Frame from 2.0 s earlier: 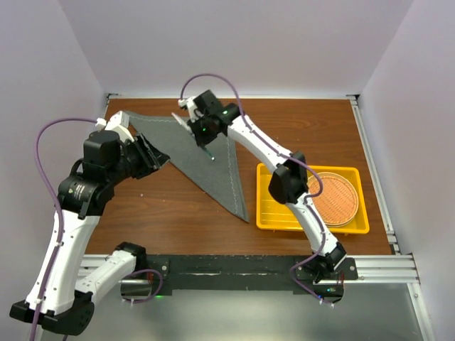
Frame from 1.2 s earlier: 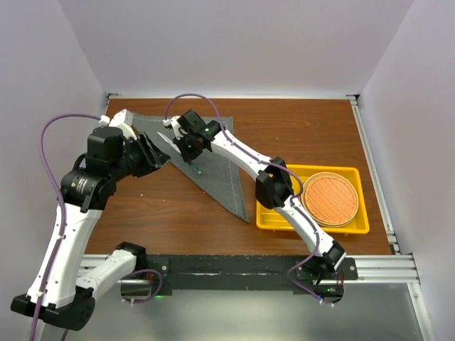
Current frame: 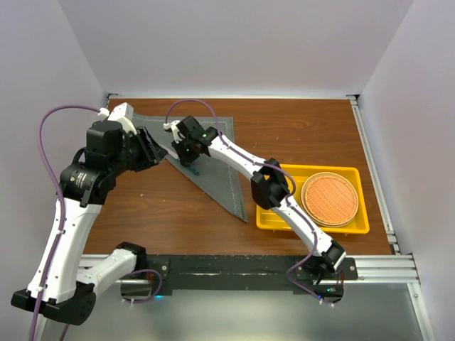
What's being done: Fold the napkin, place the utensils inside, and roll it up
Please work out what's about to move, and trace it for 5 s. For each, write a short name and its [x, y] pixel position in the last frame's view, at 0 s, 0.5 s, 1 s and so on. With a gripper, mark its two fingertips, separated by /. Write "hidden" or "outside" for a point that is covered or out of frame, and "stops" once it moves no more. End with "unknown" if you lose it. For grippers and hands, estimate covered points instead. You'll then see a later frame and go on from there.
robot's left gripper: [156, 155]/[166, 151] [156, 154]/[166, 151] [156, 154]/[166, 151] [156, 155]/[166, 151] [159, 157]/[170, 152] [161, 142]/[165, 134] [128, 127]/[132, 119] [125, 122]/[130, 114] [127, 116]/[128, 115] [146, 114]/[146, 114] [189, 148]/[189, 148]
robot's right gripper: [182, 163]/[183, 162] [183, 165]/[185, 164] [182, 166]/[183, 165] [181, 166]/[183, 165] [179, 167]/[186, 162] [214, 151]/[222, 146] [238, 150]/[247, 148] [241, 130]/[250, 130] [238, 127]/[247, 127] [247, 144]/[255, 143] [257, 160]/[265, 158]

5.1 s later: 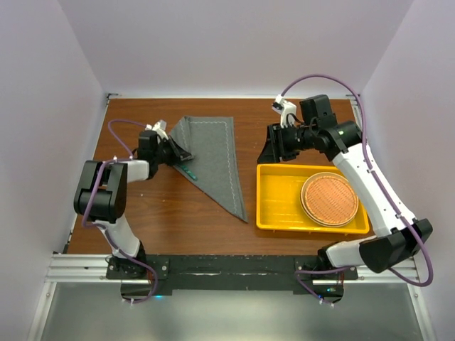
robot's left gripper: [190, 154]/[190, 154] [193, 159]/[193, 159] [190, 169]/[195, 167] [186, 147]/[190, 145] [191, 133]/[191, 133] [191, 127]/[191, 126] [185, 121]/[186, 120] [185, 117]/[187, 115] [195, 132]/[195, 132] [190, 124]/[191, 123] [183, 121]/[184, 120]
robot's right gripper: [258, 161]/[265, 159] [257, 161]/[265, 159] [257, 162]/[264, 160] [251, 156]/[259, 155] [248, 154]/[256, 153] [250, 152]/[258, 151] [252, 155]/[261, 154] [251, 162]/[260, 162] [250, 163]/[259, 162] [247, 161]/[256, 160] [241, 163]/[250, 162]

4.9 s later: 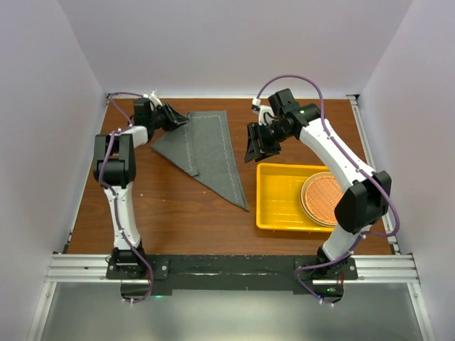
grey cloth napkin: [205, 150] [205, 150] [205, 150] [205, 150] [204, 158] [203, 161] [203, 161] [203, 161] [203, 161] [203, 158] [201, 151]
robot's left gripper: [186, 121]/[188, 119] [179, 147]/[179, 147] [177, 156]/[178, 155] [177, 151]/[181, 149] [176, 177]/[183, 176] [202, 218]/[213, 223] [217, 229]/[226, 238] [217, 228]/[225, 235] [218, 229]/[220, 231] [221, 221]/[221, 221] [190, 157]/[190, 157]
robot's right gripper: [245, 161]/[255, 160] [235, 167]/[244, 165] [231, 172]/[240, 171] [231, 188]/[237, 186] [211, 215]/[217, 214] [245, 161]/[259, 160] [256, 182]/[271, 181] [259, 182]/[274, 181] [259, 184]/[275, 182] [259, 186]/[274, 184] [250, 167]/[265, 166]

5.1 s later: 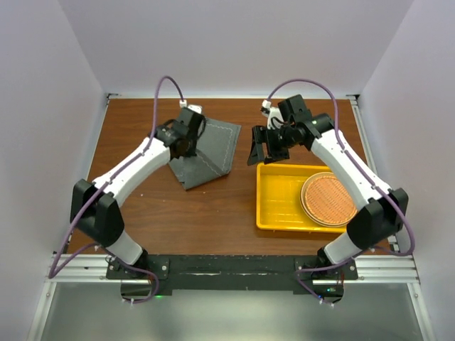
robot's left gripper: [186, 151]/[186, 151] [168, 133]/[168, 133] [165, 135]/[165, 135] [162, 141]/[162, 141] [159, 141]/[160, 140] [156, 130]/[163, 128] [177, 138]/[177, 138] [167, 149]/[167, 149] [166, 146]/[166, 146] [165, 142]/[167, 141] [164, 151]/[166, 150]
robot's right gripper: [248, 163]/[264, 162] [246, 161]/[261, 161] [245, 164]/[260, 164] [244, 165]/[259, 165] [244, 166]/[259, 166] [233, 160]/[248, 161] [213, 164]/[218, 165] [212, 161]/[215, 161] [221, 155]/[224, 156] [225, 147]/[230, 147] [197, 156]/[204, 155]

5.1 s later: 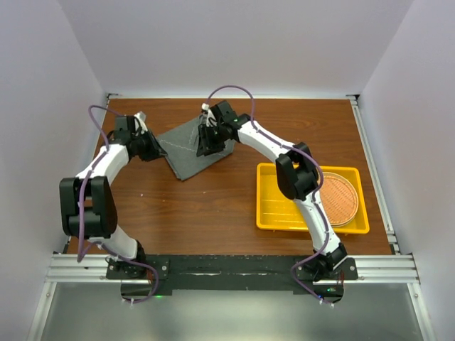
grey cloth napkin: [196, 144] [201, 146] [211, 149] [219, 152] [219, 152] [220, 152] stops
robot's left gripper: [164, 154]/[166, 153] [161, 156]/[163, 155] [163, 161]/[164, 161] [163, 166]/[165, 165] [164, 168]/[165, 167] [164, 167]/[165, 166] [164, 168]/[165, 167] [164, 171]/[165, 170] [163, 171]/[165, 170] [163, 171]/[165, 170] [166, 175]/[170, 170]
robot's right gripper: [198, 155]/[205, 154] [210, 167]/[216, 166] [225, 161]/[238, 157] [200, 178]/[210, 163] [205, 182]/[212, 171] [205, 184]/[210, 175] [207, 178]/[210, 172] [208, 175]/[211, 170] [207, 179]/[212, 169] [205, 178]/[210, 168] [208, 171]/[209, 169]

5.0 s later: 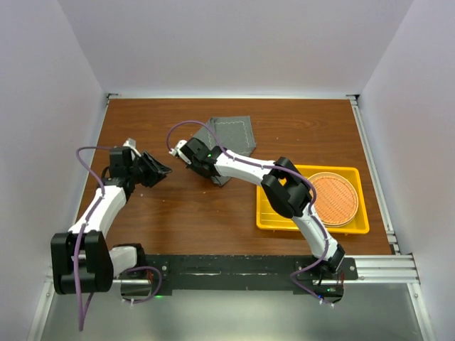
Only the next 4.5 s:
grey cloth napkin: [221, 148] [221, 148] [221, 148] [222, 149] [222, 151] [220, 161] [220, 163] [219, 164] [213, 166] [211, 169]
robot's left gripper: [166, 175]/[170, 170] [186, 179]/[190, 170] [193, 171]/[197, 159] [200, 164]/[203, 155] [199, 166]/[199, 166] [199, 179]/[199, 179] [199, 182]/[199, 182] [199, 183]/[199, 183] [185, 185]/[189, 178] [169, 173]/[176, 165]
robot's right gripper: [208, 171]/[209, 169] [208, 170]/[208, 169] [207, 171]/[207, 170] [206, 171]/[206, 171] [204, 174]/[206, 172] [204, 193]/[211, 182] [201, 199]/[208, 186] [204, 190]/[210, 180] [200, 188]/[200, 187] [194, 192]/[195, 191]

